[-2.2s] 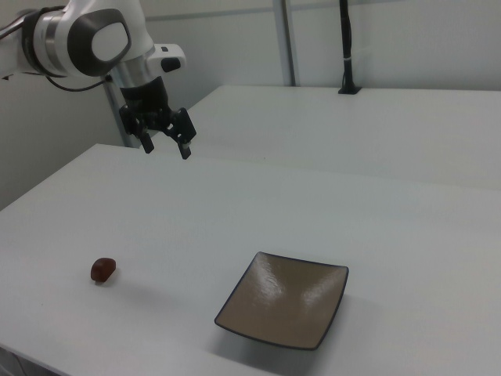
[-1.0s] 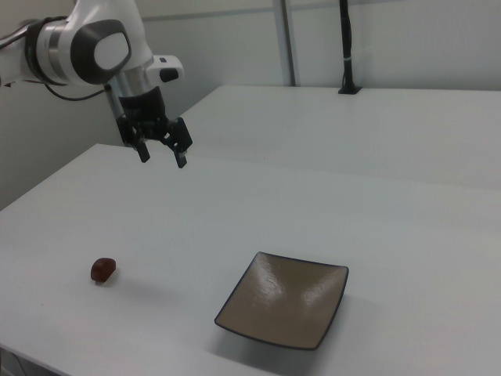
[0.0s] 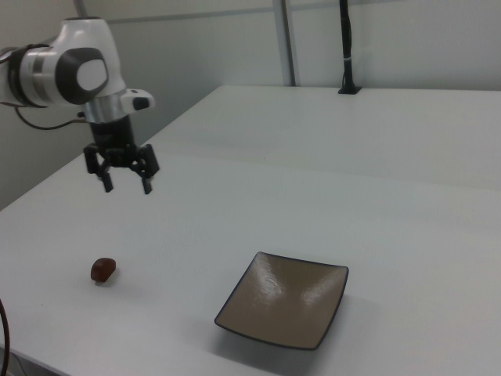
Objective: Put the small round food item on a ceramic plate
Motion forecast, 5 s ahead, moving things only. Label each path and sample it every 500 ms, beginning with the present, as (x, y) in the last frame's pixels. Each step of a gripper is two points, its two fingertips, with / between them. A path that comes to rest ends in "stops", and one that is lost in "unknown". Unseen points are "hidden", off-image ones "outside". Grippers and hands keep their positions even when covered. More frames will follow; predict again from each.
small dark red-brown food item: (103, 269) (103, 269) (103, 269) (103, 269) (103, 269) (104, 268) (106, 267) (121, 251) (148, 223) (174, 195) (210, 190)
gripper: (150, 193)/(115, 191) (110, 218)/(76, 217) (112, 246)/(81, 243) (114, 262)/(84, 258) (114, 270)/(84, 266) (113, 276)/(93, 274) (109, 274)/(102, 274) (113, 256)/(109, 255) (126, 202)/(121, 201) (172, 191)/(167, 190) (210, 195)/(205, 194)

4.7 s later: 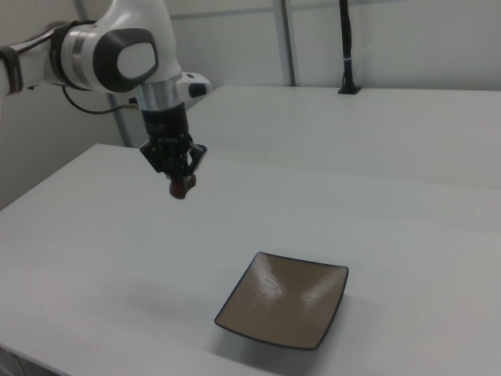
small dark red-brown food item: (182, 186) (222, 193) (245, 221) (263, 256) (279, 290) (276, 294) (273, 298) stops
gripper: (184, 191)/(179, 190) (223, 195)/(218, 195) (257, 226)/(252, 225) (273, 264)/(268, 263) (282, 294)/(277, 293) (284, 305)/(277, 304) (301, 305)/(264, 299) (303, 298)/(262, 292) (272, 212)/(230, 207) (227, 164)/(189, 156) (188, 158)/(151, 152)

